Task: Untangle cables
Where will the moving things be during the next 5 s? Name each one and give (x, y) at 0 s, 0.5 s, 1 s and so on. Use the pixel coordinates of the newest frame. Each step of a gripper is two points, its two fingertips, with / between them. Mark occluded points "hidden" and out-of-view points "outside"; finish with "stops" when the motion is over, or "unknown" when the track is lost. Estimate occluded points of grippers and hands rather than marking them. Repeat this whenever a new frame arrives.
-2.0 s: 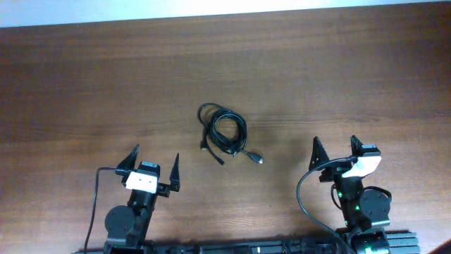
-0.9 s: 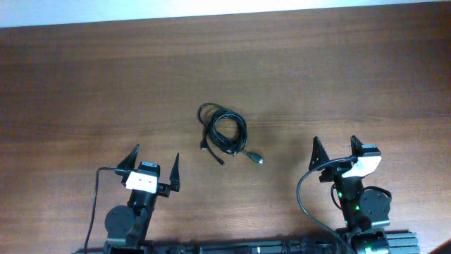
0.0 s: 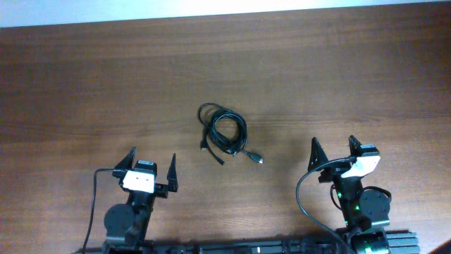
short thin black cable: (223, 131) (223, 131) (223, 131) (224, 132) (225, 137) (235, 143) (239, 144) (239, 144) (240, 144) (240, 146) (231, 145)
long black cable with large plugs: (230, 135) (230, 135) (230, 135) (232, 136) (231, 142) (240, 151) (242, 151) (243, 150) (244, 151) (243, 153) (236, 150)
medium black cable with small plugs: (228, 131) (228, 131) (228, 131) (230, 133) (230, 138) (238, 146) (241, 147) (241, 147) (242, 147) (241, 149) (233, 147)
robot's left gripper: (137, 149)/(174, 155) (140, 137)/(176, 144) (151, 111)/(186, 120) (209, 119)/(229, 127) (216, 127)/(221, 129) (230, 130)/(230, 130) (235, 132)/(235, 132) (238, 134)/(238, 134) (236, 132)/(236, 132) (234, 133)/(234, 133) (216, 134)/(216, 134)
robot's right gripper: (315, 139)/(348, 137) (316, 141)/(351, 142) (316, 137)/(352, 138) (314, 138)/(350, 138) (314, 138)/(350, 138) (289, 143)/(318, 142) (255, 152)/(272, 145) (256, 142)/(265, 139) (252, 143)/(266, 136) (262, 144)/(262, 144) (314, 128)/(333, 133)

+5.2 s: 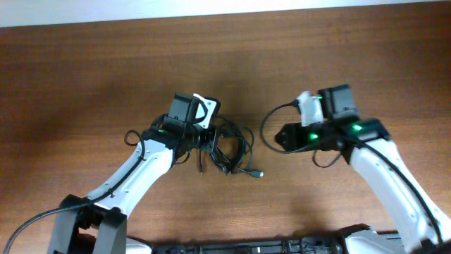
short thin black cable: (228, 145) (238, 140) (234, 139) (227, 139) (223, 137) (228, 137) (229, 138) (225, 135) (219, 131) (208, 128) (220, 128)
long black cable with large plugs: (233, 150) (243, 145) (239, 143) (231, 141) (228, 140) (232, 141) (233, 143) (230, 140) (224, 135) (214, 131) (225, 131)
medium black cable with small plugs: (230, 147) (239, 141) (234, 140) (226, 140) (222, 139) (227, 139) (228, 141) (225, 138) (219, 133) (209, 130) (220, 129)
robot's left gripper: (218, 134)/(218, 134) (229, 132)/(229, 132) (203, 127)/(203, 127) (187, 127)/(209, 129) (205, 134)/(206, 134) (216, 131)/(217, 132) (218, 132)/(218, 132) (209, 129)/(210, 129) (210, 127)/(210, 127) (194, 126)/(195, 126) (207, 126)/(207, 126)
robot's right gripper: (275, 139)/(291, 137) (267, 164)/(268, 164) (290, 145)/(303, 146) (290, 145)/(303, 146) (290, 144)/(302, 145) (251, 141)/(262, 137) (303, 142)/(315, 144) (249, 141)/(270, 134) (238, 149)/(253, 140) (266, 149)/(297, 141) (243, 160)/(263, 143)

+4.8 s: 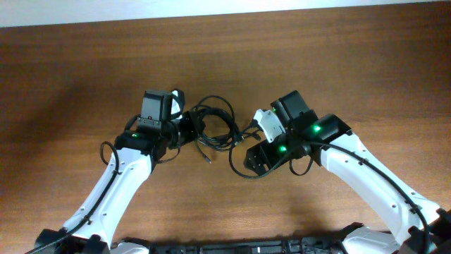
short thin black cable: (214, 126) (221, 124) (218, 117) (215, 114) (206, 133) (227, 141) (235, 143) (230, 147) (231, 159) (227, 160) (224, 158)
long black cable with large plugs: (221, 129) (226, 128) (223, 122) (221, 119) (216, 132) (241, 141) (249, 142) (250, 150) (254, 160) (250, 160) (248, 158)
medium black cable with small plugs: (215, 128) (222, 126) (219, 120) (216, 117) (199, 132) (219, 131) (227, 128) (226, 132) (229, 147) (222, 150) (219, 147)
robot's left gripper: (202, 125)/(203, 125) (220, 123)/(220, 123) (207, 115)/(207, 115) (204, 113)/(204, 113) (181, 128)/(181, 128) (201, 122)/(201, 122) (217, 122)/(217, 122) (210, 126)/(211, 126) (223, 136)/(223, 136) (219, 134)/(219, 134) (219, 130)/(219, 131)
robot's right gripper: (246, 164)/(269, 151) (247, 151)/(261, 138) (252, 159)/(258, 153) (240, 138)/(243, 134) (265, 132)/(265, 132) (272, 129)/(301, 125) (276, 140)/(276, 140) (260, 132)/(284, 130) (241, 129)/(252, 124) (238, 138)/(254, 128) (244, 152)/(260, 142)

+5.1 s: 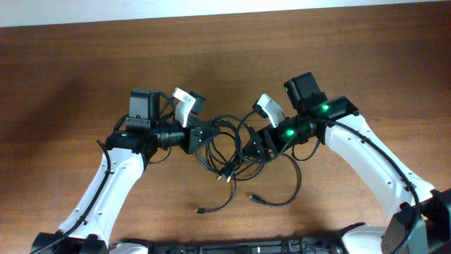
short thin black cable: (224, 158) (230, 155) (232, 154) (232, 154) (231, 154) (235, 155) (229, 148) (269, 127) (318, 110) (346, 109) (386, 116)
long black cable with large plugs: (247, 157) (253, 157) (254, 155) (254, 155) (254, 155) (256, 156) (249, 152) (218, 146) (193, 149) (191, 152) (199, 152)
medium black cable with small plugs: (219, 147) (228, 142) (230, 139) (230, 139) (231, 140) (237, 141) (224, 135) (188, 129) (178, 124) (191, 118) (206, 116)
robot's left gripper: (218, 130)/(219, 130) (222, 131)/(222, 131) (222, 131)/(222, 131) (222, 131)/(222, 131) (222, 130)/(222, 131) (221, 129)/(222, 130) (188, 112)/(188, 112) (170, 113)/(170, 113) (96, 120)/(96, 120) (195, 123)/(195, 123) (207, 112)/(207, 112)
robot's right gripper: (244, 153)/(260, 143) (244, 137)/(257, 130) (241, 128)/(250, 122) (240, 124)/(248, 119) (248, 126)/(248, 126) (257, 129)/(258, 129) (261, 130)/(262, 130) (305, 139)/(306, 139) (377, 133)/(377, 134) (417, 102)/(419, 105) (296, 113)/(320, 113)

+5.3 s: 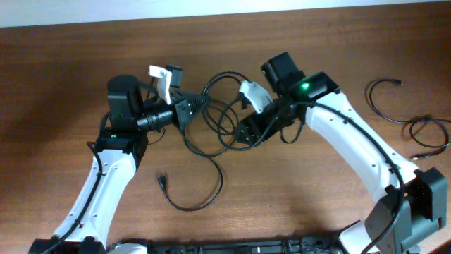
long black cable with large plugs: (204, 152) (207, 157) (217, 143) (287, 109) (326, 118) (316, 130) (299, 134) (294, 126) (284, 93) (351, 87) (388, 101)
medium black cable with small plugs: (215, 115) (216, 125) (218, 131) (225, 131) (227, 131) (228, 131) (228, 131) (230, 132) (241, 135) (245, 137) (245, 137)
robot's left gripper: (209, 99)/(209, 99) (211, 98)/(212, 97) (193, 118)/(196, 117) (192, 118)/(194, 118) (192, 120)/(194, 119) (192, 120)/(194, 120) (191, 120)/(193, 120) (151, 134)/(169, 129) stops
robot's right gripper: (238, 139)/(254, 127) (230, 124)/(230, 124) (264, 83)/(264, 83) outside outside (358, 84)/(389, 100) (271, 140)/(295, 146) (275, 142)/(277, 143) (288, 89)/(288, 89) (409, 81)/(409, 82) (349, 90)/(377, 108)

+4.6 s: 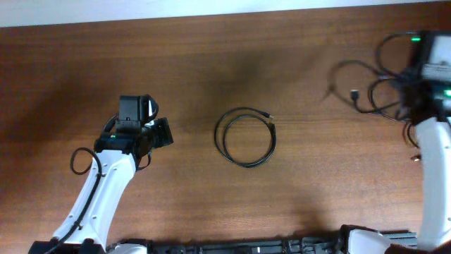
long black cable with large plugs: (366, 89) (391, 103) (398, 107) stops
medium black cable with small plugs: (245, 137) (245, 137) (245, 137) (247, 142) (270, 100) (288, 104) (305, 110) (377, 134) (397, 140) stops
robot's left gripper: (150, 135)/(168, 130) (150, 135)/(169, 130) (150, 136)/(169, 131) (150, 136)/(169, 131) (150, 137)/(169, 132) (150, 137)/(169, 131) (150, 137)/(169, 131) (150, 137)/(169, 131) (151, 133)/(172, 127) (157, 136)/(189, 137) (161, 150)/(194, 148)
robot's right gripper: (427, 86)/(427, 87) (330, 96)/(358, 110) (263, 142)/(278, 143) (273, 150)/(273, 150) (295, 74)/(295, 74) (394, 18)/(394, 18) (399, 30)/(399, 30) outside (389, 76)/(419, 102) (302, 98)/(339, 95) (300, 144)/(334, 146)

